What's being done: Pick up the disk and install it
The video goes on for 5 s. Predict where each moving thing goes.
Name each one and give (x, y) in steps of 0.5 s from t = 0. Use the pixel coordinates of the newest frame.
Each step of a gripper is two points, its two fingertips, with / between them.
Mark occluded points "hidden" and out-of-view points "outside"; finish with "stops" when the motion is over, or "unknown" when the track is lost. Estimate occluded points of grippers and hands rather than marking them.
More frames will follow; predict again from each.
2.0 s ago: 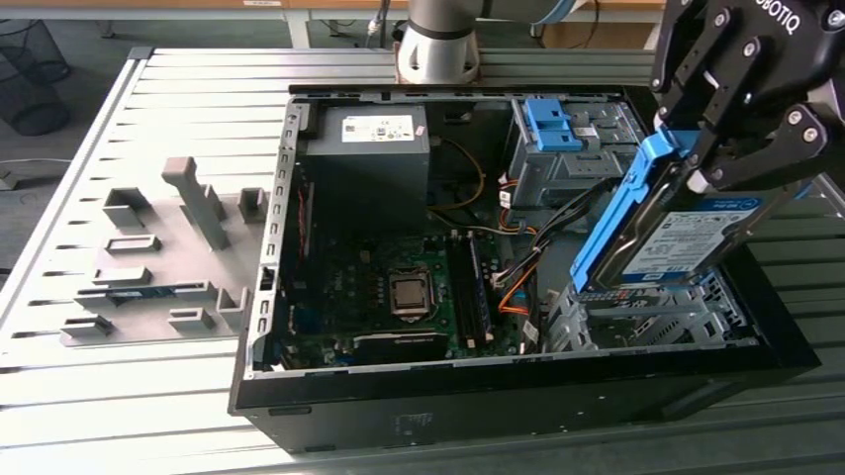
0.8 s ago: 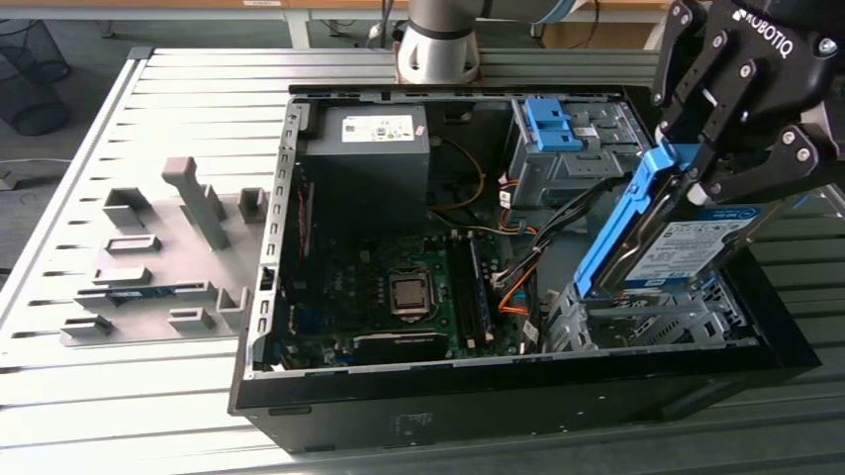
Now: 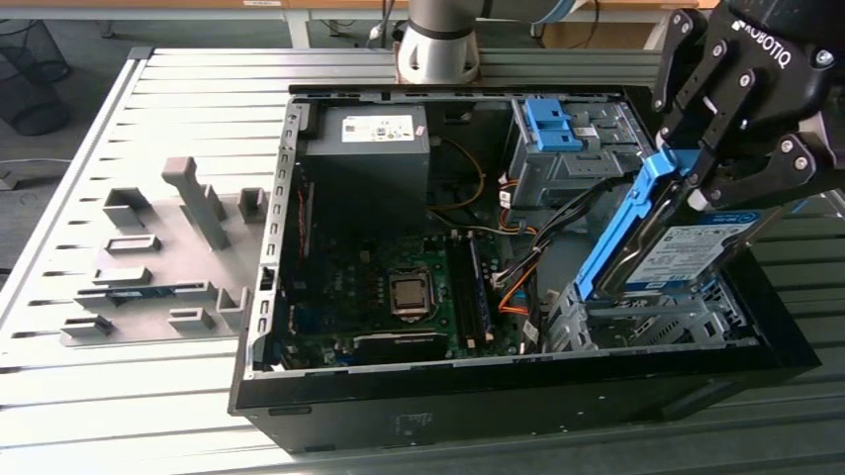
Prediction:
hard disk in blue caddy: (681, 228) (681, 230) (680, 234) (679, 237) (677, 241) (675, 245) (663, 260) (649, 279) (635, 298) (621, 317) (618, 321)
gripper: (659, 184)/(675, 213) (659, 185)/(675, 215) (658, 188)/(674, 218) (658, 192)/(674, 222) (656, 197)/(672, 227) (654, 202)/(670, 232) (653, 204)/(668, 234) (653, 204)/(668, 234) (651, 201)/(670, 238) (645, 204)/(667, 249) (640, 215)/(659, 255)

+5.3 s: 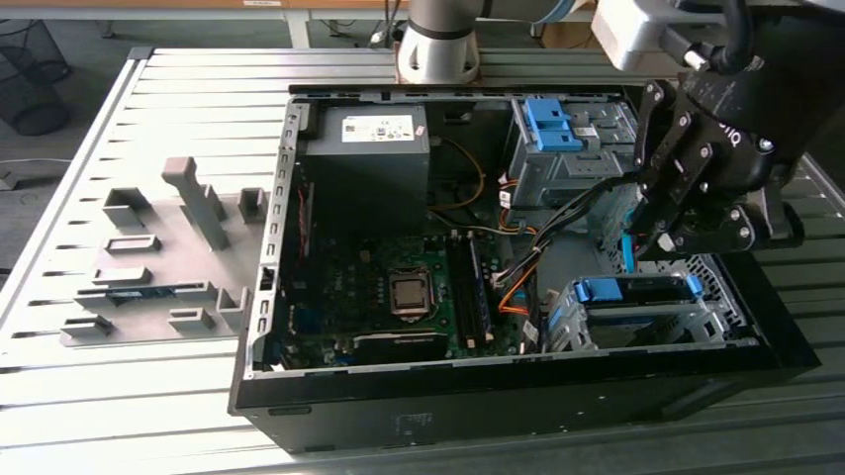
gripper: (640, 226)/(652, 253) (638, 243)/(642, 251) (635, 253)/(635, 254) (630, 260)/(630, 260) (626, 266)/(626, 266) (625, 266)/(626, 267) (625, 266)/(626, 267) (625, 266)/(626, 267) (637, 266)/(637, 267) (657, 265)/(657, 266) (671, 262)/(671, 263)

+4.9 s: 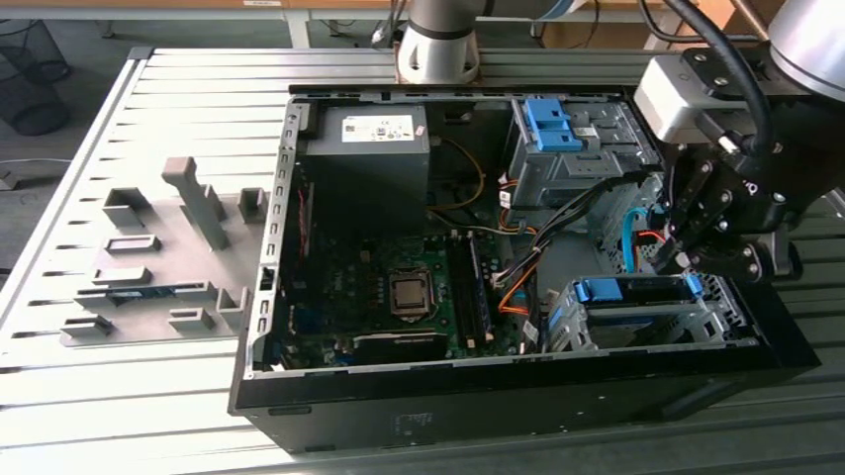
gripper: (669, 263)/(669, 263) (677, 257)/(678, 258) (676, 246)/(677, 247) (679, 243)/(680, 244) (680, 240)/(684, 248) stops

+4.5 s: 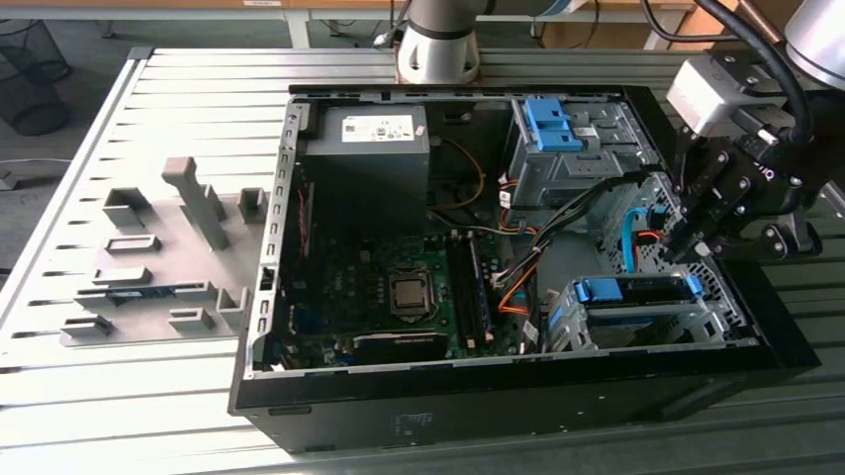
gripper: (678, 242)/(687, 256) (678, 239)/(687, 253) (676, 235)/(685, 249) (675, 236)/(684, 250) (673, 239)/(682, 253) (673, 241)/(680, 252) (674, 244)/(677, 250) (666, 245)/(669, 251) (668, 253)/(672, 260) (668, 263)/(672, 269) (666, 264)/(669, 270)

